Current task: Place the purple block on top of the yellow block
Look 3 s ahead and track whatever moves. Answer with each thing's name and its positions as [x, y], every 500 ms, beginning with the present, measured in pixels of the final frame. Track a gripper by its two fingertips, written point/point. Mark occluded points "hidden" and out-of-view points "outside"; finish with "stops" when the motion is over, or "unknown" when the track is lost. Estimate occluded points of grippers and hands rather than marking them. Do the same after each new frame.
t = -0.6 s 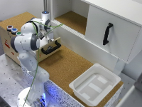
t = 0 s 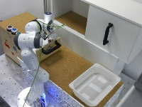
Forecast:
gripper: [53, 39]/[49, 35] [52, 39]/[50, 37] [51, 37]/[49, 35] [45, 27]/[43, 25] [40, 21]/[37, 20] [38, 20]/[35, 20] [36, 20]/[33, 21]

